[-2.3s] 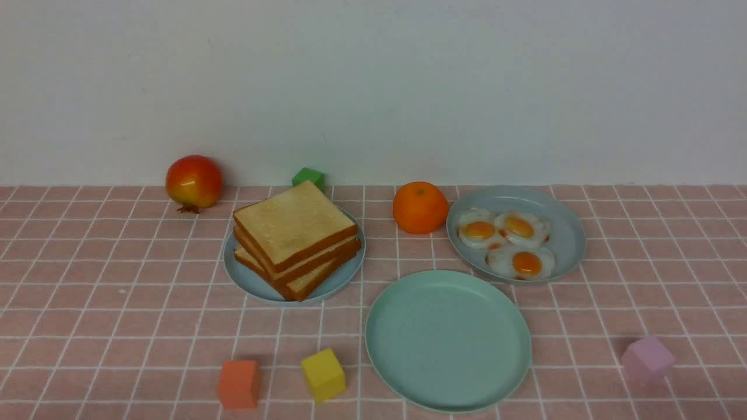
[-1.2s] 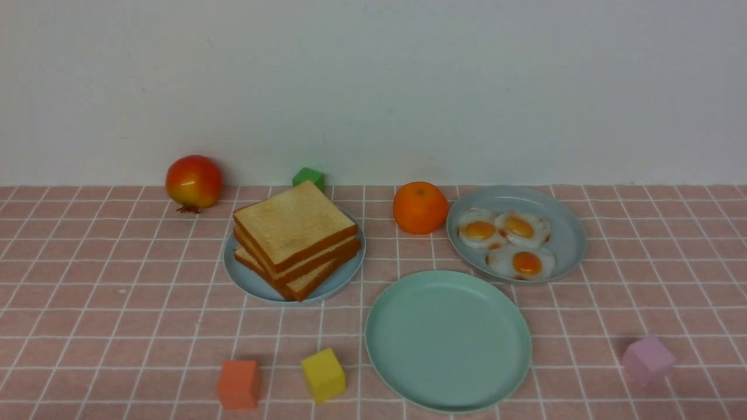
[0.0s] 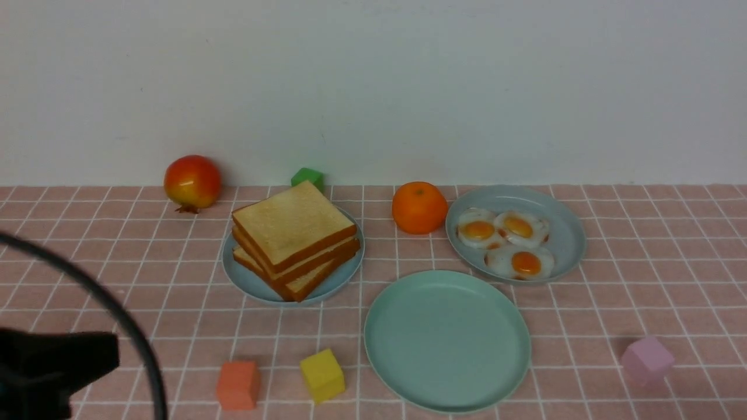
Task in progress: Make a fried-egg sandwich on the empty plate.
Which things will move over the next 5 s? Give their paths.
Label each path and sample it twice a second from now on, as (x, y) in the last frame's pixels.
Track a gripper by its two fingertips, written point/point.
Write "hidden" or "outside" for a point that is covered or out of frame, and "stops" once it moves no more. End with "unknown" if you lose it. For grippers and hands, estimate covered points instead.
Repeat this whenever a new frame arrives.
slice of toast: (294, 226) (294, 226) (294, 226) (294, 226) (294, 226) (295, 225) (293, 219) (330, 215) (412, 282) (449, 328) (449, 331)
robot's left gripper: (95, 352)/(97, 352) (258, 287)/(259, 287) (295, 290)/(296, 290) (298, 258)/(299, 259) (275, 240)/(296, 252) (285, 241)/(306, 256) (298, 251)/(299, 252) (294, 203)/(295, 203) (452, 328)/(453, 329) (453, 346)/(454, 347) (445, 347)/(454, 362)

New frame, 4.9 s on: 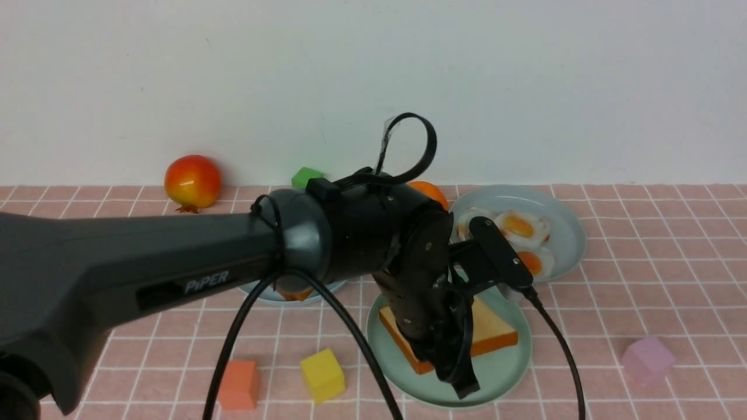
robot's left gripper: (447, 350)/(452, 358) (441, 308)/(469, 344) (367, 199)/(368, 201) (166, 378)/(167, 379) (123, 361)/(124, 363) (120, 355)/(121, 357) (120, 355)/(120, 357) (68, 372)/(69, 373) (68, 399)/(69, 400) outside outside
robot's right gripper: outside outside (712, 281)/(728, 278) (548, 229)/(562, 223) (506, 245)/(532, 224) (503, 247)/(521, 226) (513, 234)/(518, 228) (510, 211)/(515, 205) (437, 318)/(442, 310) (422, 341)/(426, 333) (419, 349)/(423, 341)

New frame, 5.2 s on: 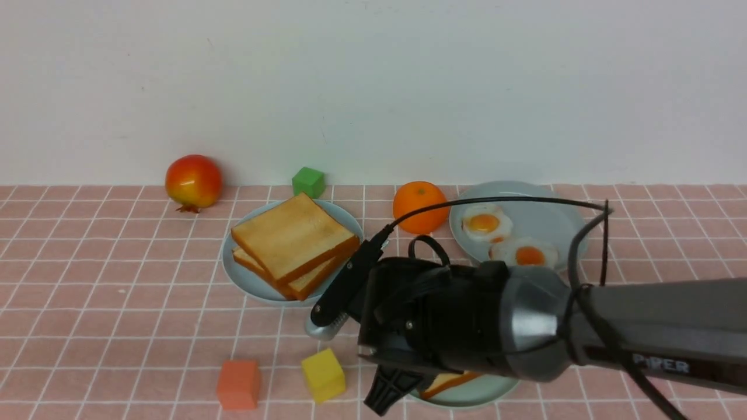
slice of toast: (295, 240) (295, 240) (295, 240) (295, 240) (295, 240) (295, 239) (295, 238) (295, 237) (343, 204) (426, 291) (455, 336)
robot's left gripper: outside (213, 388)/(215, 389) (315, 275)/(316, 276) (291, 248)/(311, 266) (294, 260)/(311, 278) (299, 259)/(307, 267) (296, 240)/(312, 256) (302, 260)/(309, 268) (346, 229)/(353, 235) (446, 345)/(450, 354) (453, 360)/(458, 369)
robot's right gripper: (416, 357)/(427, 339) (484, 320)/(531, 274) (737, 366)/(737, 366) (743, 391)/(744, 389) outside/(738, 418) outside outside outside outside outside outside

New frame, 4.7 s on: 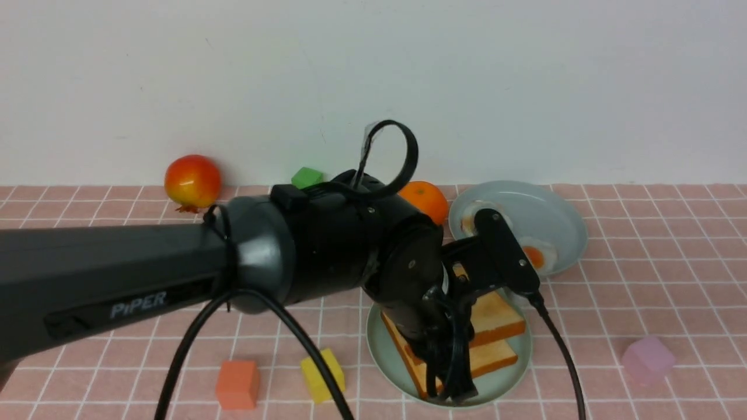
slice of toast: (454, 320) (455, 335) stops
robot's left gripper: (451, 339)/(456, 349) (453, 363)/(458, 372) (453, 356)/(463, 375) (454, 336)/(471, 363) (381, 188)/(382, 189) (164, 382)/(165, 384) outside outside outside stops

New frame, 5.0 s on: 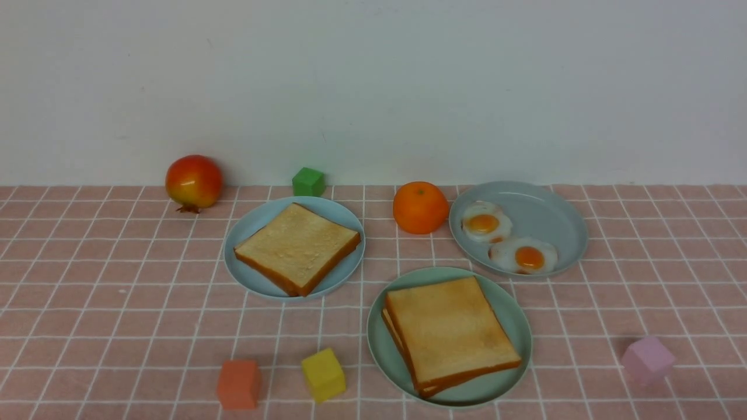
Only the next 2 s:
robot's left gripper: outside (48, 379)/(50, 380) outside stops

